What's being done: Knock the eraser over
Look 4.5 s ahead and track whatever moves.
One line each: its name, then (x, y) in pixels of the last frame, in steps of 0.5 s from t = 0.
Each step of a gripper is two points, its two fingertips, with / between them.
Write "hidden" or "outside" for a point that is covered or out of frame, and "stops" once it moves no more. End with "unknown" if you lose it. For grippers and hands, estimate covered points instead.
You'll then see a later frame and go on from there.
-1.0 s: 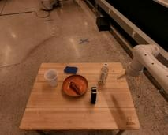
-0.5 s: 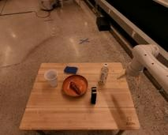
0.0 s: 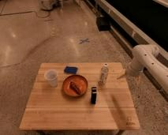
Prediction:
black whiteboard eraser: (94, 95) (94, 95) (94, 95) (94, 95) (94, 95) (94, 95) (94, 95) (93, 95) (92, 95) (89, 96)
robot's right gripper: (133, 84)/(115, 80) (133, 84)/(115, 80) (133, 84)/(115, 80) (133, 84)/(115, 80) (130, 86)/(112, 83) (126, 89)/(107, 88) (121, 91)/(102, 90) (117, 92)/(99, 92) (114, 92)/(96, 93) (110, 93)/(92, 95)

